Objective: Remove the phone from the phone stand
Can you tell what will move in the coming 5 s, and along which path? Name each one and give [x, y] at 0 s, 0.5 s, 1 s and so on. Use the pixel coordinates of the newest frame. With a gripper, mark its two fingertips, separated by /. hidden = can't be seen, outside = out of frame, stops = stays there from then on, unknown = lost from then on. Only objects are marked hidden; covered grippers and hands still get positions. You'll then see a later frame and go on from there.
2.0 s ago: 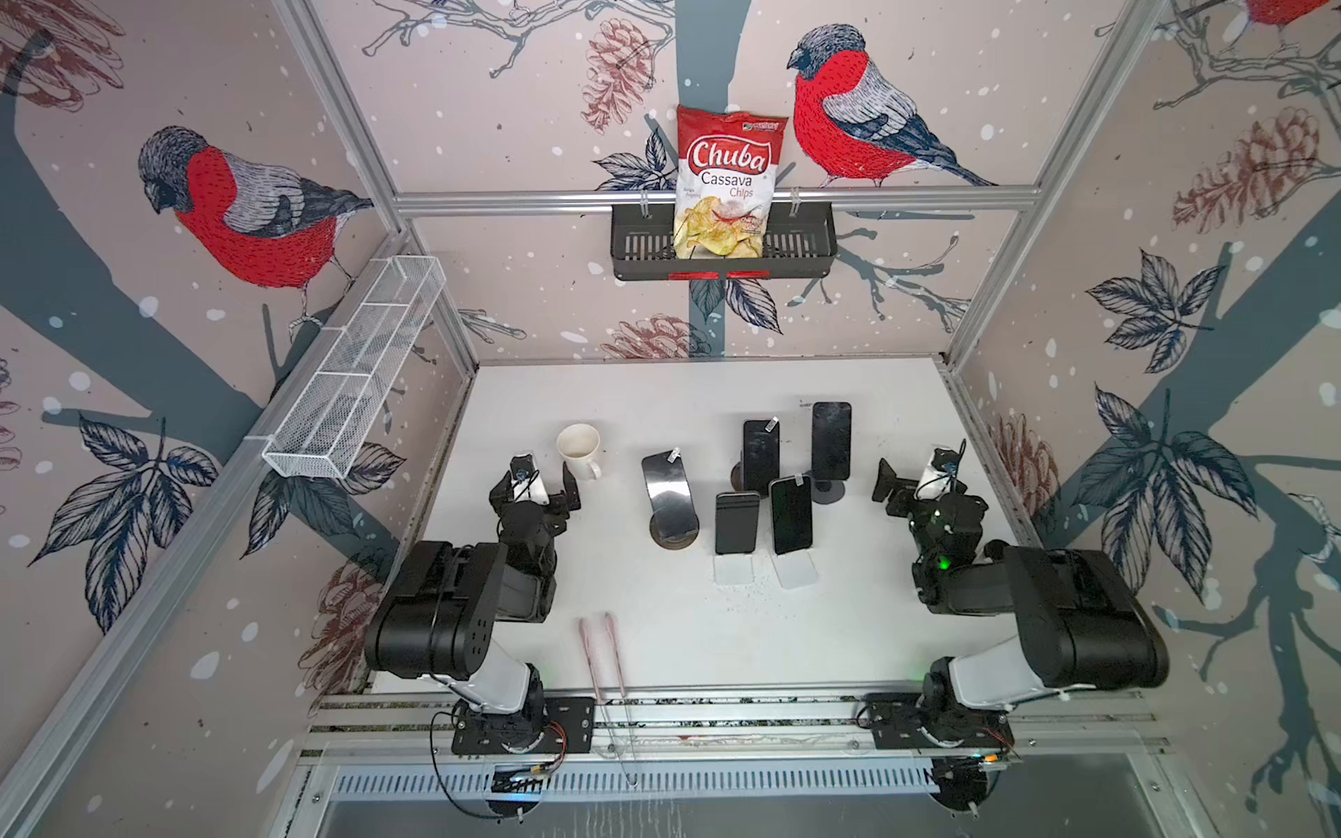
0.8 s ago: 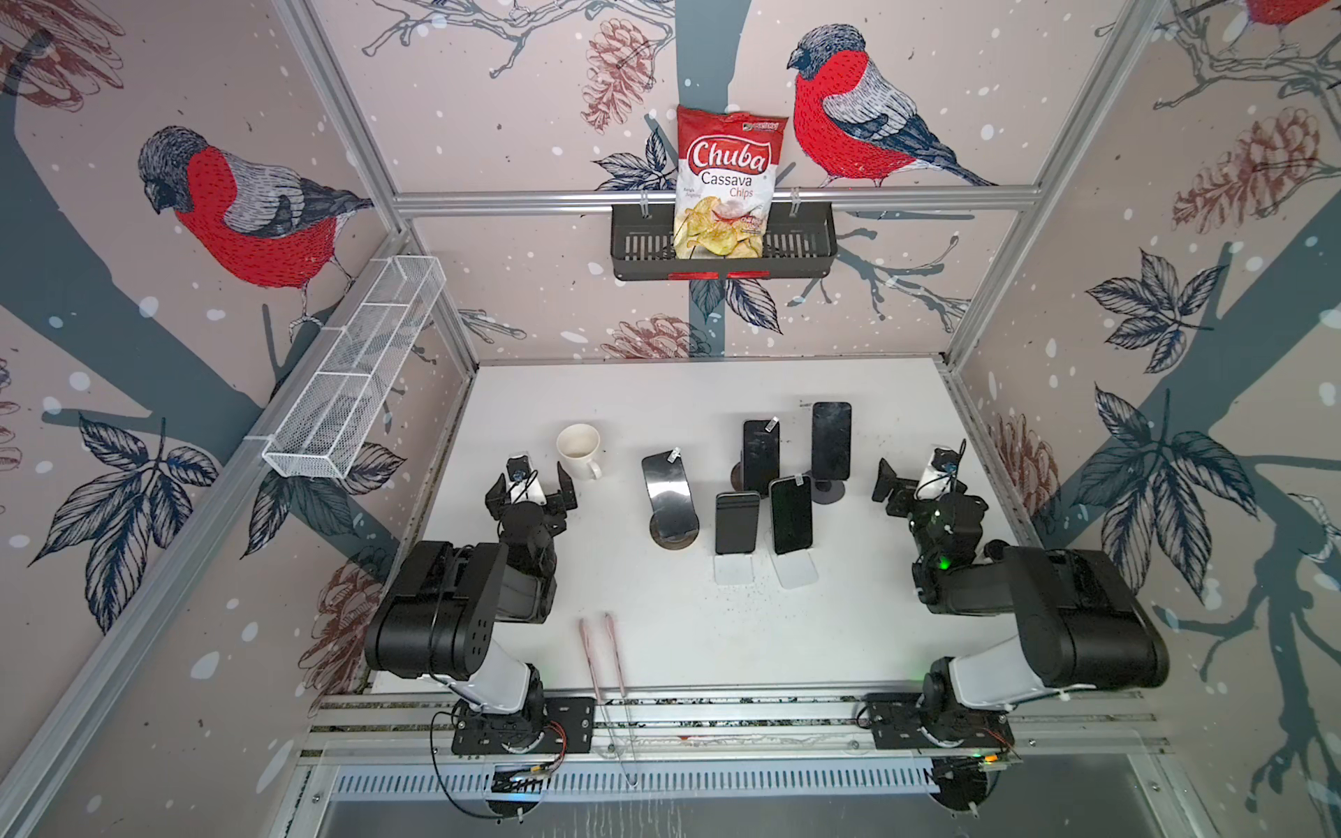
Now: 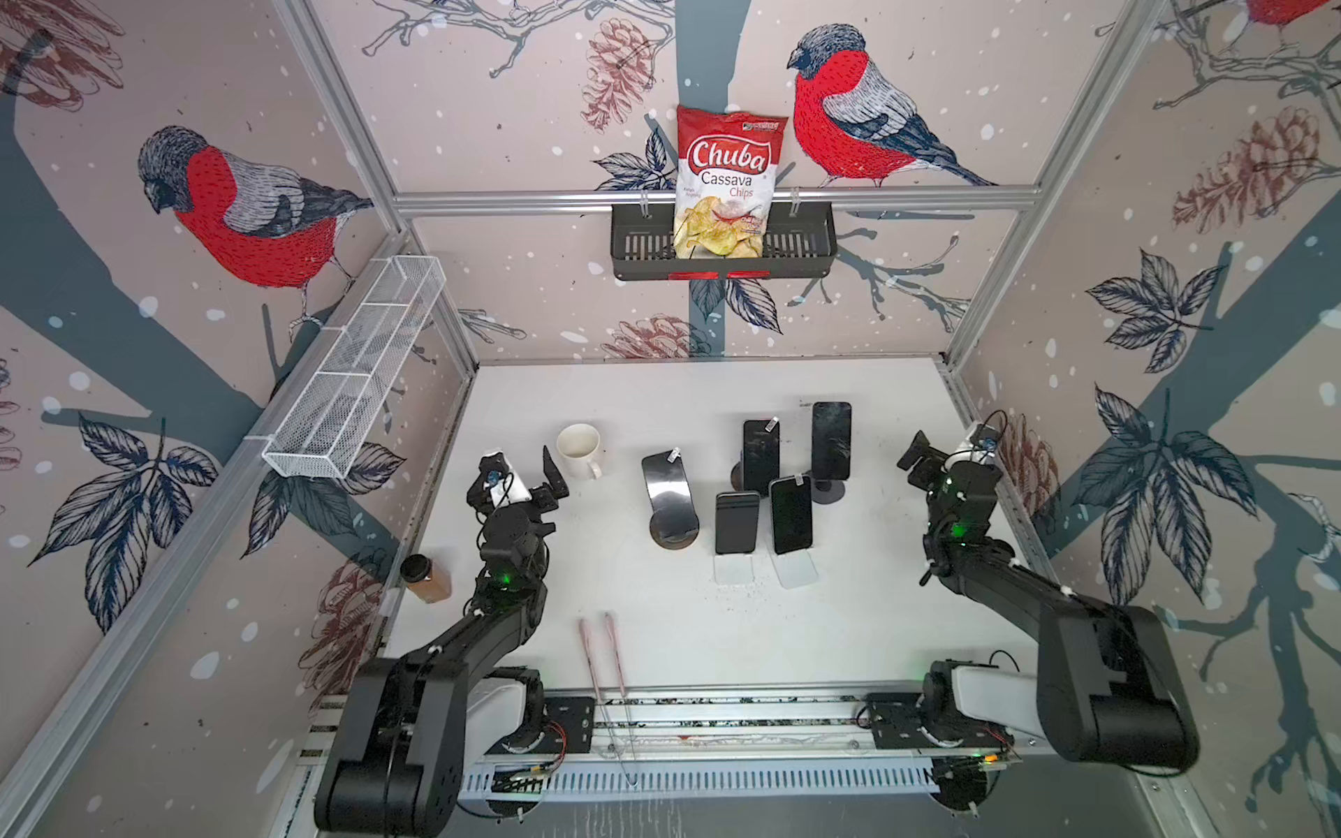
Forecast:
robot's left gripper: [489, 465]/[544, 449] [541, 455]/[591, 442] [598, 449]/[644, 444] [630, 449]/[672, 445] [651, 447]/[692, 447] [662, 447]/[702, 448] [681, 462]/[718, 474] [692, 498]/[726, 520] stops
robot's right gripper: [920, 434]/[971, 457] [924, 434]/[969, 465] [867, 433]/[916, 453] [851, 437]/[900, 452] [814, 466]/[862, 468] [788, 499]/[836, 494] [777, 525]/[826, 514] [777, 526]/[827, 515] [774, 523]/[825, 513] [768, 526]/[813, 518] [767, 524]/[809, 516]

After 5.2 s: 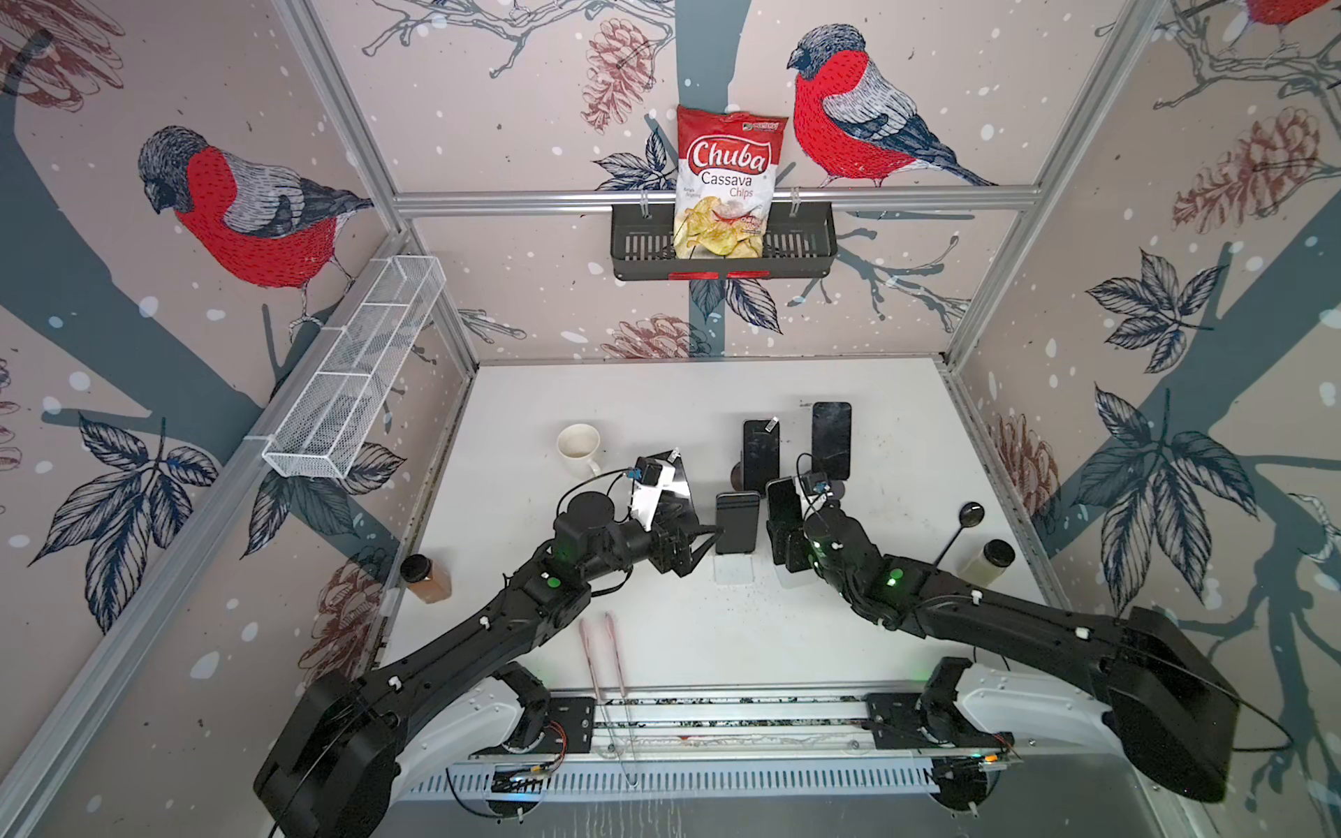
robot's right gripper: [768, 524]/[808, 517] [770, 525]/[806, 517] [767, 526]/[813, 517] [775, 513]/[825, 516] [765, 514]/[815, 523] [775, 494]/[827, 510] [775, 481]/[828, 497] [767, 490]/[820, 503] stops

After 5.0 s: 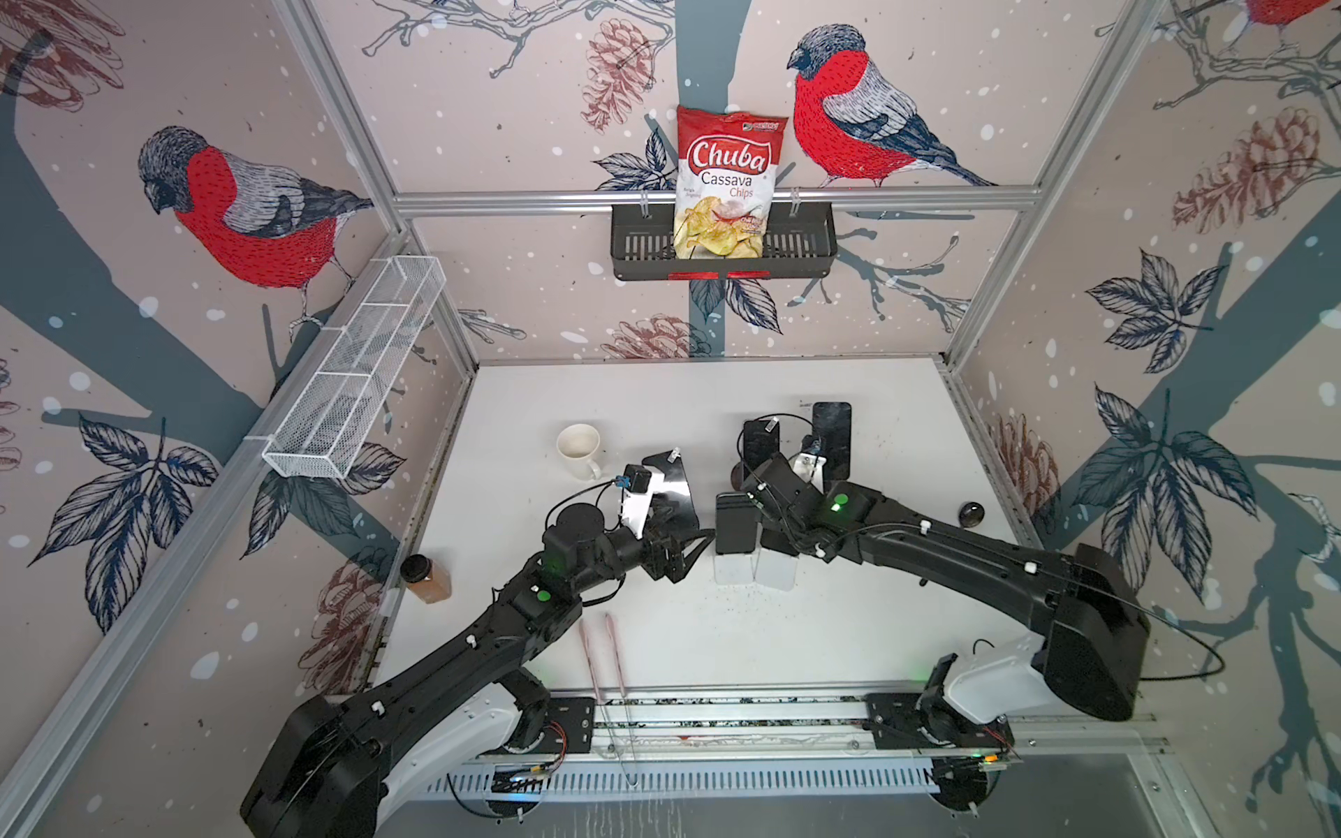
black phone: [782, 517] [783, 514] [792, 508] [811, 508] [823, 525] [832, 541] [834, 552] [836, 563] [836, 571] [831, 572] [824, 568]
robot's right gripper: [769, 495]/[812, 505] [770, 495]/[811, 505] [776, 491]/[818, 499] [802, 485]/[845, 494] [811, 503]/[854, 511] [822, 520]/[864, 531] [824, 536]/[866, 548] [824, 534]/[863, 547] [823, 541]/[861, 555] stops

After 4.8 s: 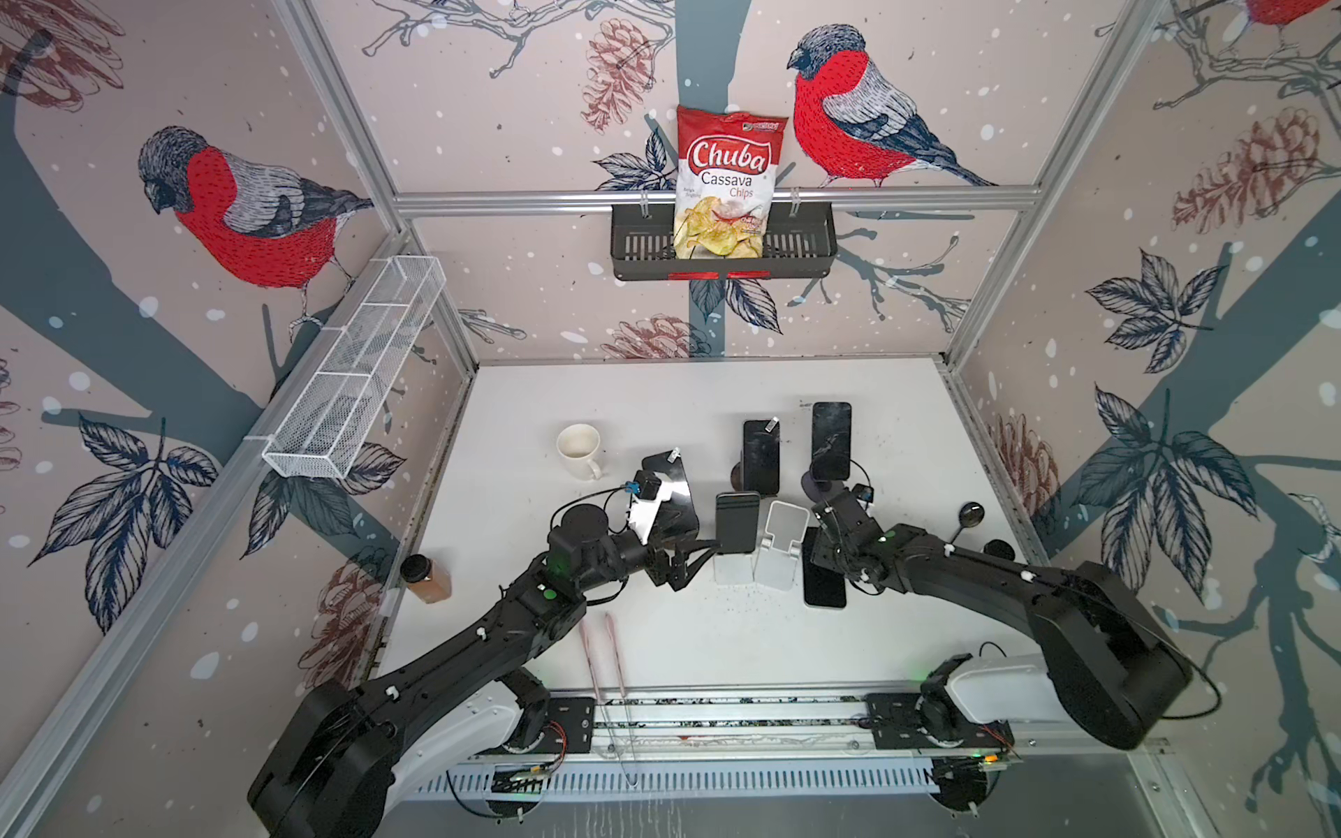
white phone stand: [780, 545] [780, 545] [780, 545] [780, 545] [780, 545] [779, 545] [778, 545] [778, 545] [779, 543] [791, 531] [831, 521]
robot's right gripper: [821, 545]/[853, 556] [825, 533]/[858, 545] [815, 510]/[861, 524] [782, 508]/[836, 520] [773, 507]/[825, 522] [765, 506]/[816, 521] [770, 511]/[817, 523] [771, 516]/[810, 526] [775, 516]/[811, 525] [783, 500]/[819, 509] [825, 488]/[862, 500]

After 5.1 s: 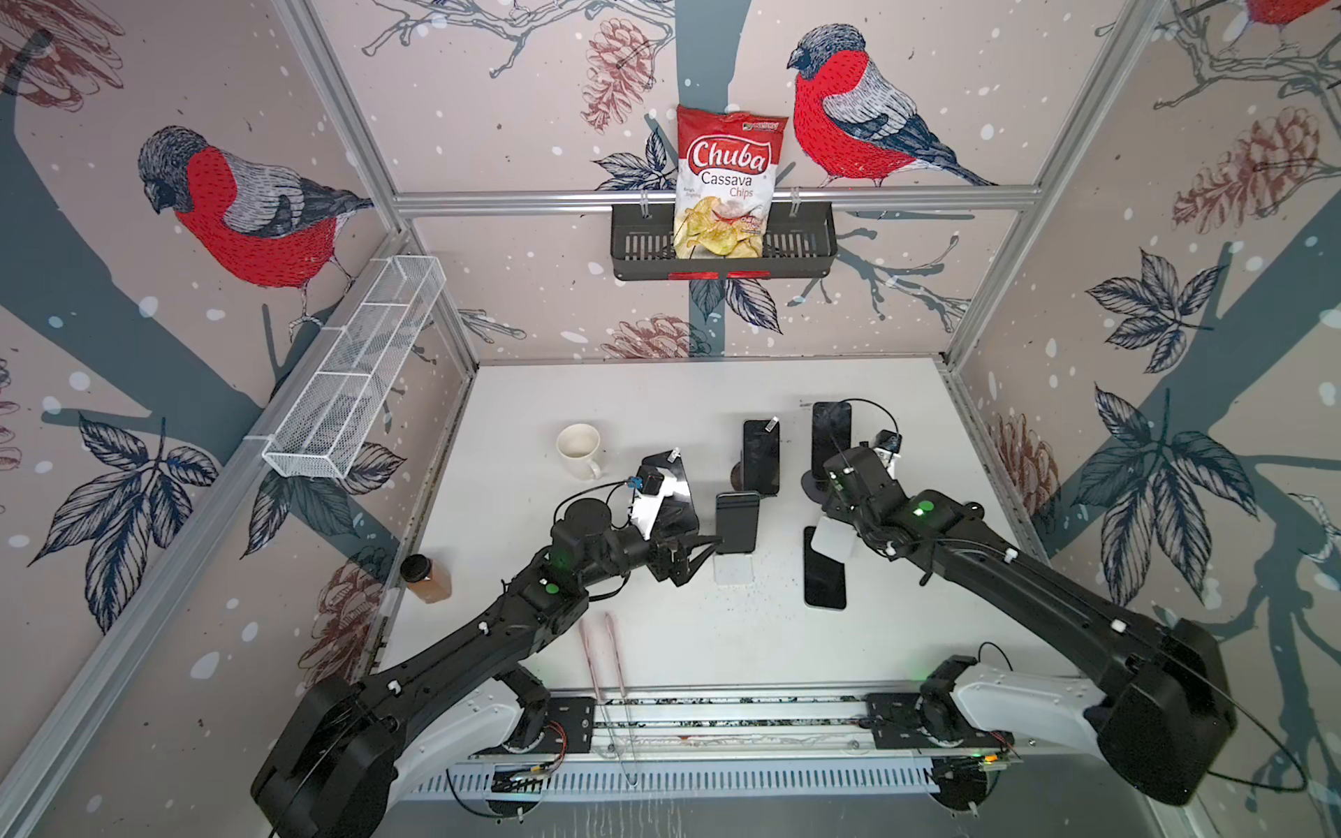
white phone stand: [840, 520] [882, 509] [896, 480] [897, 446] [886, 435] stops
robot's left gripper: [690, 507]/[721, 540] [692, 506]/[723, 539] [692, 502]/[725, 533] [693, 499]/[726, 530] [692, 495]/[726, 526] [692, 494]/[726, 525] [688, 486]/[724, 516] [673, 485]/[714, 509] [671, 518]/[715, 543] [667, 550]/[709, 579] [676, 550]/[715, 587]
robot's right gripper: [836, 486]/[873, 499] [882, 478]/[919, 494] [897, 446]/[932, 461] [893, 415]/[927, 425] [869, 407]/[904, 409] [862, 408]/[900, 409] [880, 379]/[931, 385] [848, 407]/[902, 416] [815, 453]/[870, 461] [775, 518]/[828, 513] [753, 530]/[805, 520]

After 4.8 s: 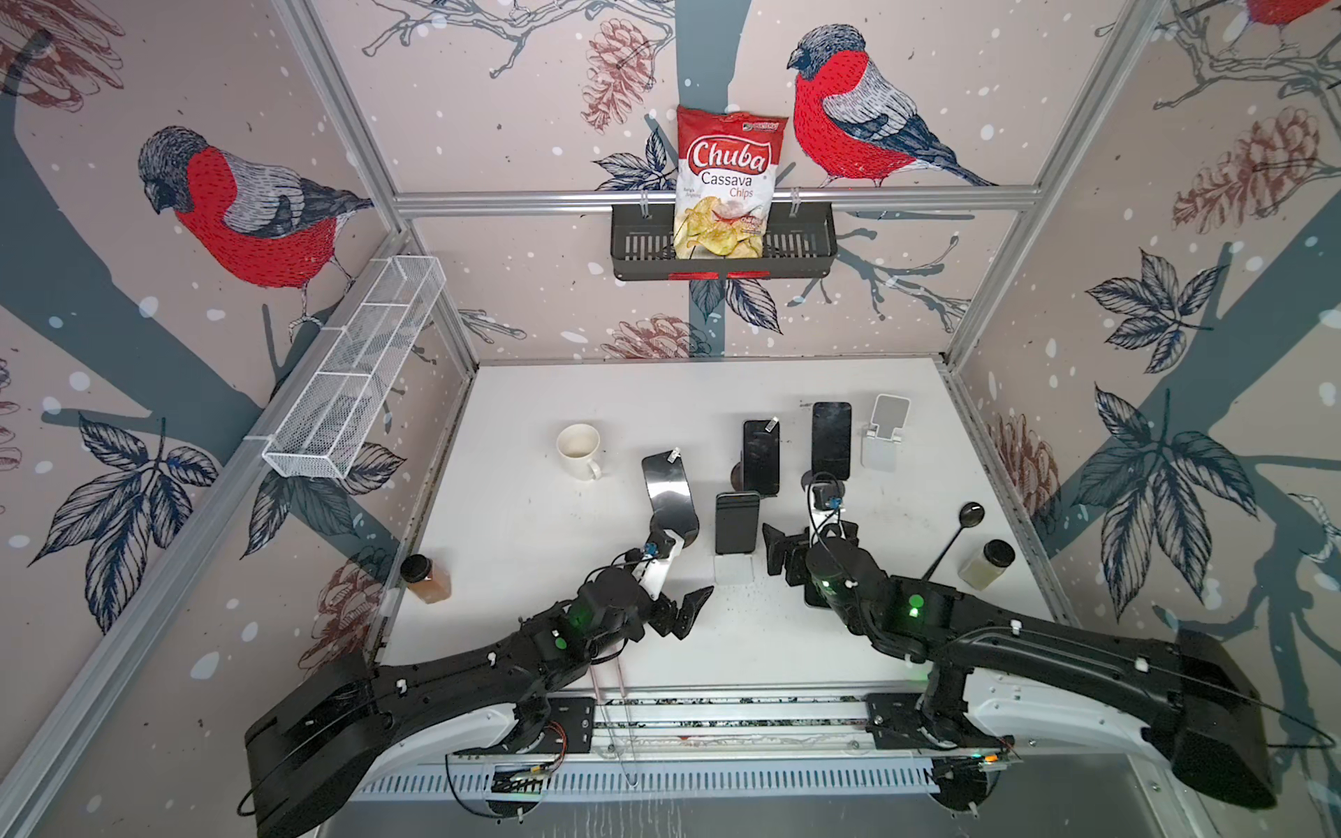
robot's right gripper: [764, 527]/[816, 518] [733, 533]/[785, 521] [715, 533]/[767, 519] [717, 527]/[771, 517] [712, 522]/[765, 515] [710, 516]/[764, 512] [715, 516]/[760, 514] stops

